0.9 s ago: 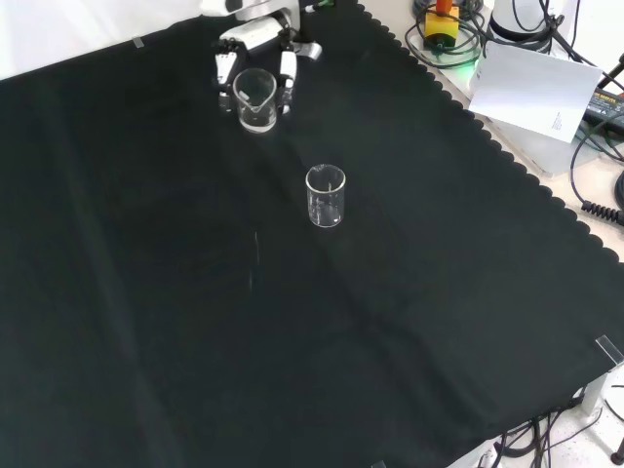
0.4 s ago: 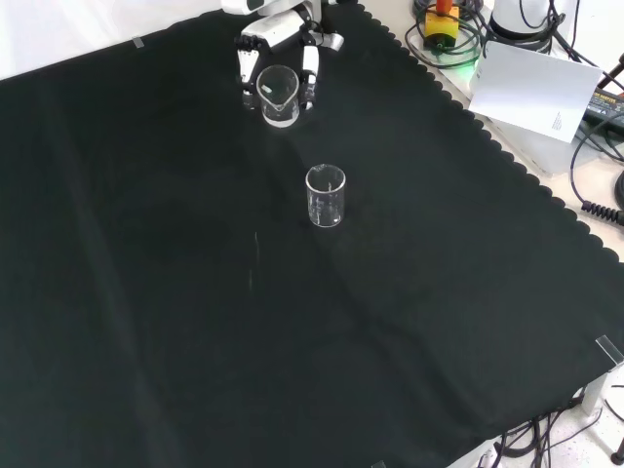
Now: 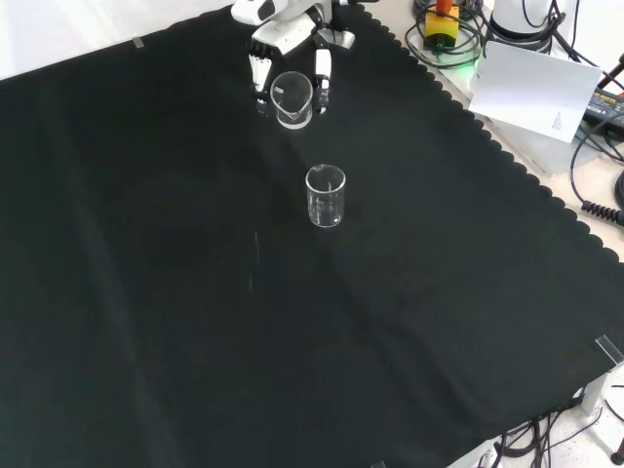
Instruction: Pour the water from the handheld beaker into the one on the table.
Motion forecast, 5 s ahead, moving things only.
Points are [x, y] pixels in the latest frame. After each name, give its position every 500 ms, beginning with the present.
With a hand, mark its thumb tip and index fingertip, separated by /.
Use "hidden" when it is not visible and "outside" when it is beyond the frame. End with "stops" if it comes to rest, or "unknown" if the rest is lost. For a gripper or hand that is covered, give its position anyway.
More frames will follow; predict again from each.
clear glass beaker with spout: [293, 99] [329, 132] [322, 129] [319, 129] [317, 133] [313, 137] [315, 137] [316, 138] [318, 140] stops
white five-fingered robot hand: [322, 109]/[263, 111] [359, 138]/[300, 148] [352, 134]/[294, 144] [348, 132]/[291, 143] [346, 136]/[289, 147] [343, 140]/[285, 150] [345, 139]/[285, 150] [347, 140]/[287, 150] [348, 142]/[288, 152] stops

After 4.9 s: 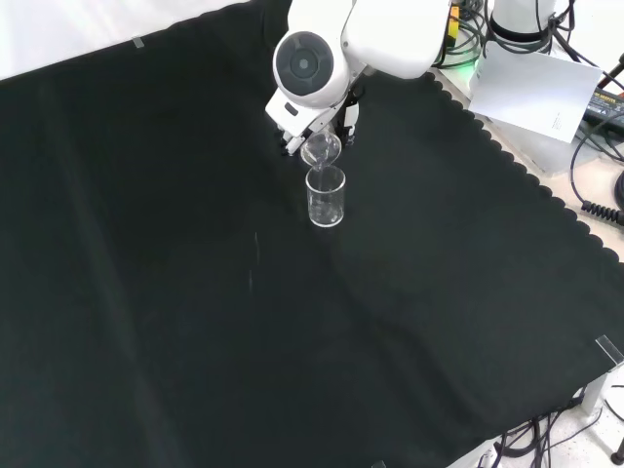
clear glass beaker with spout: [321, 140] [321, 140] [322, 140] [322, 140] [322, 141] [323, 141] [323, 141] [323, 140] [324, 139] [323, 136] [321, 127]
white five-fingered robot hand: [350, 142]/[291, 154] [351, 142]/[292, 155] [351, 142]/[293, 155] [350, 143]/[292, 157] [350, 143]/[292, 157] [351, 143]/[292, 158] [351, 143]/[292, 157] [352, 142]/[292, 155] [352, 142]/[292, 153] [351, 137]/[291, 146] [348, 132]/[289, 136]

